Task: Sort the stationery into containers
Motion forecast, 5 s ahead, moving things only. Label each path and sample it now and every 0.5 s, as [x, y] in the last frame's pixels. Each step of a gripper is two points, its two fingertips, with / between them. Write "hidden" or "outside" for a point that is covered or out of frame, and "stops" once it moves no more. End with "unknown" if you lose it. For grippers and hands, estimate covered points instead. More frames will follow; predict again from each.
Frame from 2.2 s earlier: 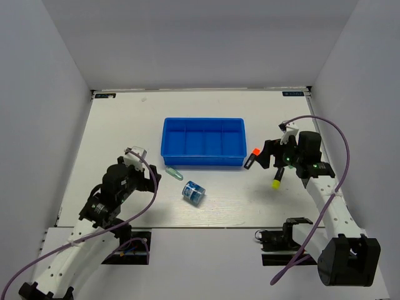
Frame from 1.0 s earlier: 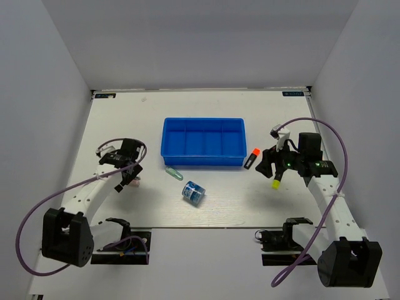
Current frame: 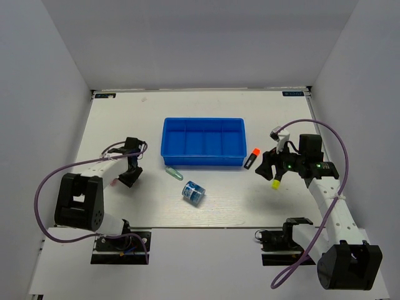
pink mini stapler: hidden hidden hidden [174, 137] [173, 148] stops
slim pink cutter: [114, 179] hidden hidden hidden hidden [114, 178] [114, 177] [121, 173] [133, 167] [182, 129] [187, 136]
robot's left gripper: [130, 185]/[135, 179] [140, 169]/[147, 163] [174, 126]/[182, 123] [169, 136]/[183, 134] [161, 140]/[163, 140] [108, 188]/[125, 179] [108, 180]/[124, 176] [112, 181]/[121, 178] [128, 175]/[132, 174] [169, 133]/[173, 133] [193, 136]/[198, 136]
robot's right gripper: [256, 170]/[267, 162] [256, 170]/[267, 162] [256, 170]/[267, 162] [256, 170]/[267, 162] [261, 167]/[261, 167] stops

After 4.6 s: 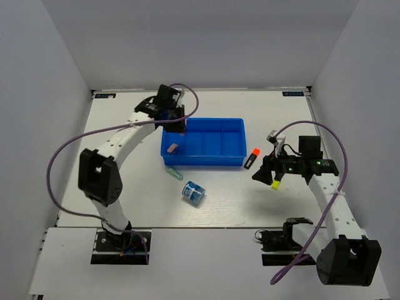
slim pink cutter: [182, 129] [188, 138] [190, 141] [189, 141] hidden hidden [189, 141] stops
robot's left gripper: [181, 131]/[185, 131] [191, 137]/[201, 137] [195, 143]/[195, 143] [155, 194]/[166, 192] [135, 178]/[156, 172] [94, 184]/[115, 171] [93, 188]/[115, 176] [93, 189]/[114, 177] [93, 189]/[115, 178] [100, 189]/[122, 180] [136, 185]/[153, 185]
robot's right gripper: [252, 176]/[260, 168] [252, 176]/[261, 167] [257, 173]/[261, 169] [246, 175]/[251, 168] [215, 176]/[219, 165] [177, 178]/[184, 166] [173, 182]/[181, 170] [171, 178]/[175, 173] [177, 186]/[179, 182] [173, 170]/[175, 166] [193, 130]/[197, 127]

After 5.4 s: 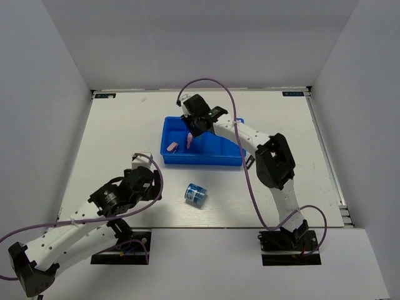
blue-labelled round jar: [196, 194] [196, 194] [199, 192] [202, 190] hidden hidden [212, 139] [213, 144] stops
robot's left gripper: [142, 188]/[160, 189] [159, 189]/[177, 194] [186, 189]/[201, 201] [192, 188]/[206, 197] [217, 155]/[234, 164] [206, 125]/[222, 130] [204, 137]/[220, 141] [205, 139]/[220, 143] [206, 130]/[224, 134] [181, 155]/[200, 162] [156, 179]/[176, 186]
robot's right gripper: [193, 132]/[197, 130] [194, 135]/[201, 131] [234, 133]/[241, 131] [239, 145]/[246, 143] [252, 151]/[252, 151] [268, 156]/[268, 156] [271, 156]/[271, 156] [267, 159]/[273, 158] [269, 163]/[277, 163] [279, 154]/[288, 152] [282, 150]/[290, 148]

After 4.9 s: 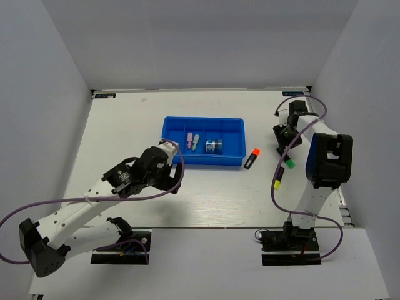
green-capped highlighter: [286, 157] [286, 159] [282, 158] [265, 148] [239, 124] hidden hidden hidden [232, 143] stops
robot's left gripper: [160, 176]/[179, 184] [152, 185]/[172, 192] [151, 186]/[170, 193] [154, 190]/[173, 196] [159, 190]/[178, 196] [174, 185]/[190, 193] [227, 172]/[227, 172] [250, 158]/[262, 169] [256, 156]/[265, 163] [255, 150]/[264, 157] [256, 151]/[267, 161]
robot's right gripper: [281, 150]/[290, 148] [279, 158]/[288, 155] [282, 158]/[286, 157] [263, 143]/[267, 142] [231, 126]/[235, 126] [227, 131]/[235, 132] [266, 141]/[266, 141] [278, 166]/[283, 166] [284, 171]/[284, 171] [284, 169]/[284, 169] [281, 171]/[284, 172]

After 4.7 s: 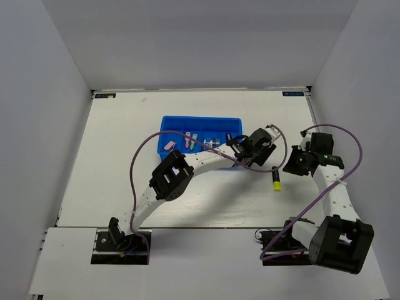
yellow-capped highlighter: [276, 179] [276, 178] [275, 178] [274, 177] [271, 173] [249, 147] [227, 134] [225, 142] stops
robot's left gripper: [256, 151]/[265, 158] [254, 142]/[266, 153] [176, 159]/[192, 169] [155, 177]/[171, 184] [147, 182]/[163, 188] [147, 183]/[163, 190] [146, 184]/[163, 191] [145, 185]/[161, 192] stops
robot's right gripper: [284, 169]/[284, 169] [276, 174]/[282, 175] [272, 177]/[278, 177] [273, 178]/[280, 178] [272, 177]/[277, 176] [245, 134]/[249, 134] [222, 133]/[227, 133] [229, 130]/[234, 130] [258, 124]/[259, 123] [248, 156]/[263, 158] [248, 153]/[259, 157]

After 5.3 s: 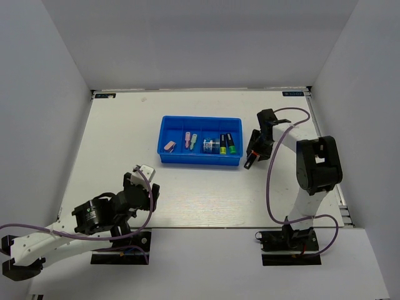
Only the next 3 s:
orange-capped highlighter: [252, 159] [254, 159] [254, 157] [254, 154] [251, 144] [240, 144] [229, 145]
robot's right gripper: [249, 156]/[259, 160] [253, 156]/[260, 157] [255, 157]/[260, 158] [251, 160]/[257, 161] [248, 140]/[253, 141] [230, 128]/[234, 128] [225, 130]/[239, 129]

